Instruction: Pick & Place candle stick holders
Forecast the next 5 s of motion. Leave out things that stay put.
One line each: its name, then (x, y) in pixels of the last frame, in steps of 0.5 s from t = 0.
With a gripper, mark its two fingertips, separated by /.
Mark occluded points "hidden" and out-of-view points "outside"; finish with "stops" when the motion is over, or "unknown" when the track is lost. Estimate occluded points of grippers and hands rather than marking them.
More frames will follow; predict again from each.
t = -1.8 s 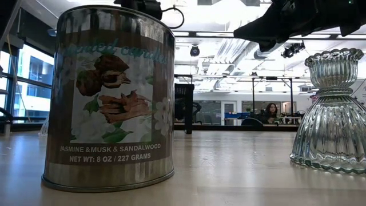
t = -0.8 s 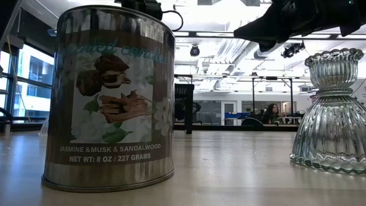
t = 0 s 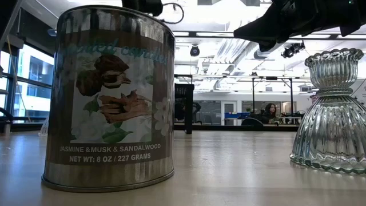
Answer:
robot's left gripper: (137, 53)/(137, 54) (157, 54)/(157, 54) (154, 61)/(154, 61) (150, 65)/(150, 65) (148, 65)/(148, 65) (151, 56)/(151, 56) (167, 12)/(167, 12) (138, 24)/(138, 24) (126, 26)/(126, 26) (86, 48)/(86, 47) (73, 74)/(75, 73)

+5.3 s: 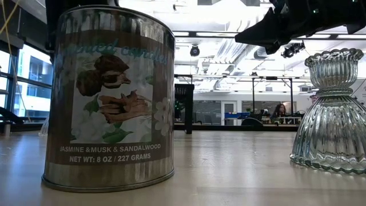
robot's left gripper: (69, 83)/(70, 83) (61, 91)/(60, 92) (95, 46)/(94, 45) (128, 25)/(128, 25) (129, 49)/(128, 50) (127, 54)/(127, 54) (125, 56)/(125, 56) (127, 57)/(127, 57) (126, 59)/(126, 59) stops

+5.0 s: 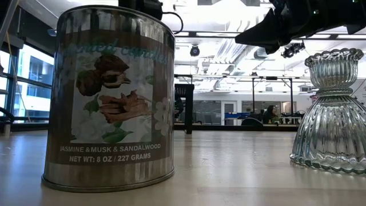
robot's left gripper: (127, 60)/(126, 60) (127, 60)/(127, 60) (129, 60)/(129, 60) (129, 60)/(129, 60) (127, 60)/(127, 60) (129, 55)/(129, 55) (128, 48)/(129, 48) (126, 56)/(126, 56) (127, 57)/(127, 57) (127, 53)/(127, 53) (143, 7)/(143, 7)

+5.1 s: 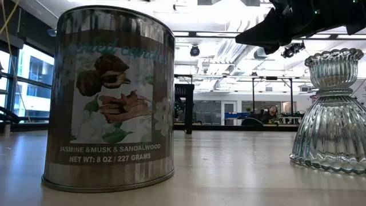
scented candle tin with floral label: (110, 98) (110, 98) (110, 98) (115, 100) (126, 103) (137, 106) (143, 110) (149, 113) (154, 115) stops
robot's left gripper: outside (142, 0)/(142, 0) outside (153, 39)/(145, 19) (135, 46)/(133, 44) (155, 58)/(155, 58) (165, 82)/(165, 82) (163, 88)/(162, 88) (154, 69)/(151, 69) (167, 54)/(168, 52) (168, 73)/(170, 73)

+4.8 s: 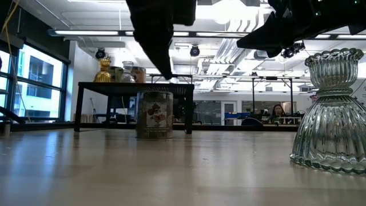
scented candle tin with floral label: (154, 115) (154, 115) (159, 89) (164, 62) (167, 46) (161, 70) (160, 76) (160, 76) (159, 76) stops
robot's left gripper: (170, 69)/(171, 68) (162, 89)/(163, 90) (158, 86)/(158, 86) (163, 17)/(163, 17) (163, 25)/(163, 25) (159, 56)/(159, 56) (160, 60)/(160, 60) (159, 61)/(159, 61) (157, 61)/(157, 61) stops

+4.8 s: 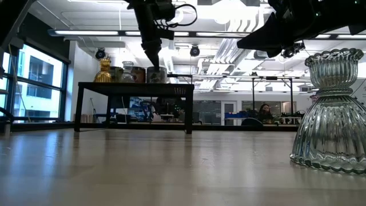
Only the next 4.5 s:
pink glass candlestick holder: hidden hidden hidden hidden hidden hidden hidden hidden (246, 62) (194, 53)
robot's left gripper: (156, 61)/(156, 62) (156, 61)/(156, 61) (160, 40)/(160, 40) outside (133, 1)/(133, 1) (122, 13)/(122, 13) (121, 19)/(121, 19) (121, 23)/(120, 23) (123, 37)/(123, 37) (125, 44)/(125, 44)
robot's right gripper: (237, 44)/(237, 44) (237, 44)/(237, 44) (237, 44)/(237, 44) (236, 42)/(236, 42) (254, 53)/(254, 53) (325, 72)/(326, 73) (317, 93)/(316, 91) (324, 110)/(324, 108) (282, 76)/(282, 76) (193, 33)/(193, 33)

